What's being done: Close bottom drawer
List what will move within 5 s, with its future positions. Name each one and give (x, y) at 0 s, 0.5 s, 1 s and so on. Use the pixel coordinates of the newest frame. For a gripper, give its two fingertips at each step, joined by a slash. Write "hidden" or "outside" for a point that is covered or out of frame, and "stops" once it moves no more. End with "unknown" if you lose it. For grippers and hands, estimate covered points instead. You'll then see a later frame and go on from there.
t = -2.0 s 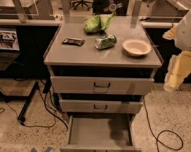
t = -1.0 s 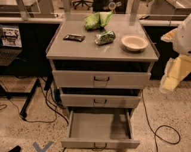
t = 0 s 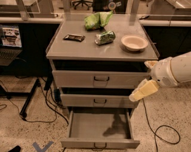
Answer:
robot gripper: (145, 63)/(131, 99) (139, 70)/(126, 98) (133, 75)/(126, 91) (130, 80)/(129, 84) (130, 88)/(129, 90) (130, 98)/(129, 100) (130, 109)/(130, 110) (131, 117)/(131, 119) (132, 124)/(131, 125) (132, 128)/(132, 129) (132, 131)/(131, 132)

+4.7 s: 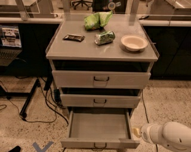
robot gripper: (132, 128)/(132, 129) (131, 132)/(131, 133) (130, 137)/(130, 138) (128, 142)/(128, 144) (127, 146)/(127, 147) (127, 146)/(127, 147) (127, 146)/(126, 148) (125, 146)/(125, 147) (124, 144)/(123, 146) (122, 143)/(121, 144) (121, 142)/(121, 144)

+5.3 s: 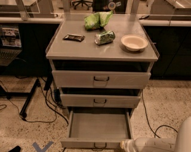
gray drawer with black handle: (100, 129) (100, 129) (100, 129) (100, 129) (100, 129) (100, 129) (100, 129) (100, 126) (100, 124) stops
robot gripper: (121, 142)/(121, 144) (119, 139)/(118, 141) (119, 139)/(118, 141) (120, 141)/(120, 142) (122, 142)/(121, 144) (122, 143)/(121, 144) (122, 143)/(121, 144) (120, 140)/(119, 141) (117, 136)/(117, 138) (117, 137)/(116, 138) (117, 139)/(116, 140)

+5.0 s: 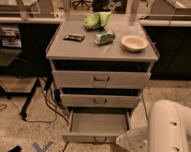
gray drawer with black handle: (100, 124) (100, 124) (100, 123) (100, 121) (100, 121) (100, 121) (100, 118) (100, 118) (100, 117) (100, 115) (100, 113)
robot gripper: (117, 139)/(116, 140) (117, 138)/(116, 140) (116, 135)/(115, 137) (116, 132)/(115, 134) (116, 134)/(115, 136) (116, 133)/(115, 135) (116, 129)/(116, 130) (116, 128)/(116, 129) (116, 127)/(116, 129) (117, 125)/(116, 127) (118, 122)/(117, 124)

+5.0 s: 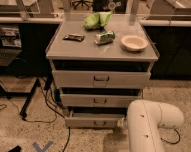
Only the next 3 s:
gray drawer with black handle: (100, 113) (100, 112) (100, 110) (100, 109) stops
robot gripper: (118, 122)/(117, 124) (118, 120)/(118, 121) (118, 118)/(117, 119) (117, 115)/(116, 117) (116, 115)/(116, 116) (117, 118)/(117, 120) (120, 125)/(119, 127)

